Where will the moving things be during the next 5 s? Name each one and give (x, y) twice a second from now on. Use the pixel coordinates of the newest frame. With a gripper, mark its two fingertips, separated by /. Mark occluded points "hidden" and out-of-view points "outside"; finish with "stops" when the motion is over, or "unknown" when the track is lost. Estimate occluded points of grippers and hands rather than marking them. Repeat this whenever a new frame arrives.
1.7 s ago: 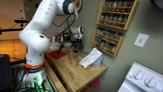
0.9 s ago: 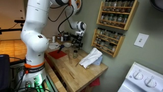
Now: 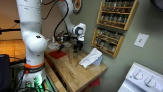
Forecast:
glass spice jar with black lid: (75, 54) (75, 54) (75, 54) (75, 54) (75, 54) (75, 53) (76, 50) (76, 47) (77, 41) stops
gripper: (76, 52)/(80, 51) (73, 52)/(76, 49) (72, 53)/(74, 50) (73, 53)/(75, 50) (74, 54)/(76, 51) (75, 53)/(76, 52) (75, 47)/(76, 46) (76, 46)/(77, 45) (76, 39)/(77, 38) (76, 39)/(77, 38) (77, 41)/(78, 40)

